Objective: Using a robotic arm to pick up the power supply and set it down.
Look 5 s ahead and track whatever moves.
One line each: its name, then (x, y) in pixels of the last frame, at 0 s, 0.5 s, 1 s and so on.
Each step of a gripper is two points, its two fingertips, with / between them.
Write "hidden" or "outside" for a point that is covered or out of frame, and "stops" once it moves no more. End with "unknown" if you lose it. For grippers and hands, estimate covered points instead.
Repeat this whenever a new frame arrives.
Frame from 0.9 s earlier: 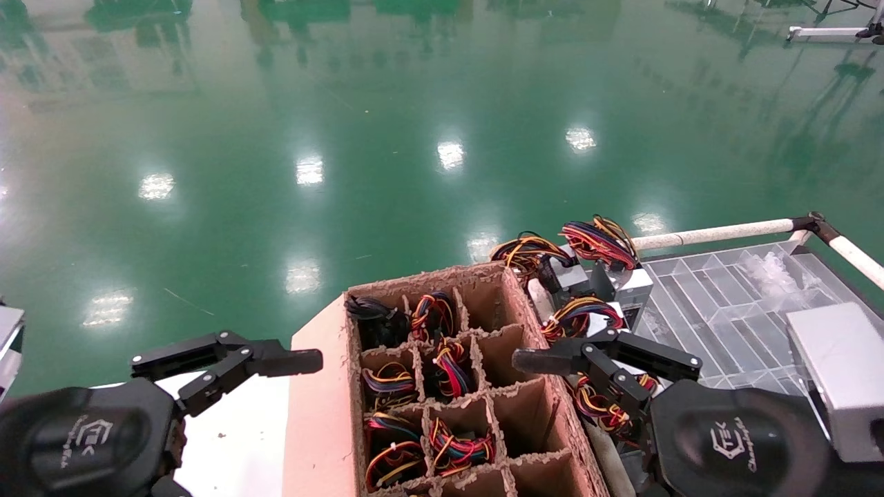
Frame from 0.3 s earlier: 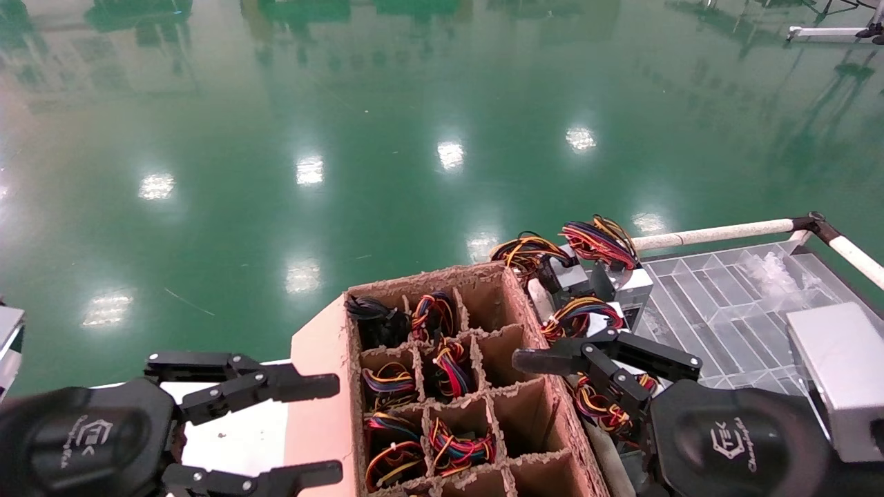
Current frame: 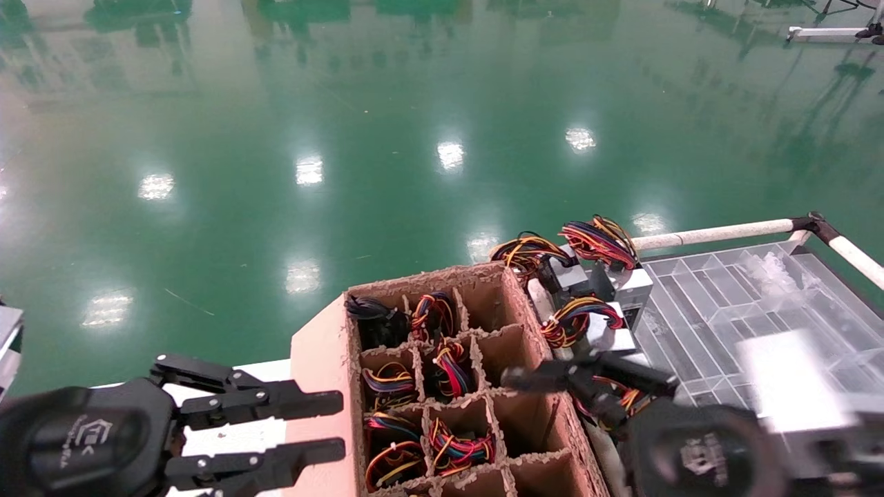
grey power supply with coloured cables: (461, 453) (461, 453) (461, 453) (461, 453) (461, 451) (458, 433) (472, 363) (573, 260) (649, 225) (671, 268) (675, 256)
robot's left gripper: (338, 451)/(337, 394) (341, 428)/(341, 414) (341, 425)/(341, 417) (341, 425)/(341, 417) (341, 425)/(341, 417) (340, 443)/(339, 401) (329, 479)/(329, 375) outside/(317, 359) stops
robot's right gripper: outside/(512, 407) outside/(488, 435) outside/(479, 429) (472, 472)/(469, 433) (469, 464)/(469, 452) (465, 422)/(465, 418) (480, 290)/(480, 285) (582, 127)/(583, 123) (678, 150)/(679, 146) (686, 213)/(687, 210) (701, 188)/(702, 185)

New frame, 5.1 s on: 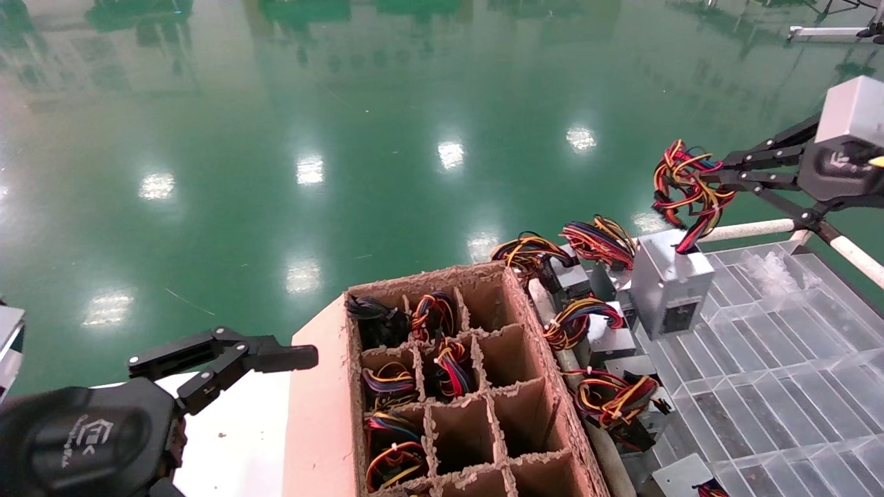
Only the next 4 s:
grey power supply with coloured cables: (678, 250) (659, 276) (645, 301) (658, 308) (657, 314) (649, 320) stops
robot's right gripper: (702, 188)/(703, 185) (678, 215)/(679, 212) (661, 249)/(662, 246) (681, 267)/(682, 264) (683, 269)/(685, 263) (667, 249)/(678, 226) (637, 252)/(659, 208) (598, 281)/(622, 223) (563, 335)/(580, 264)

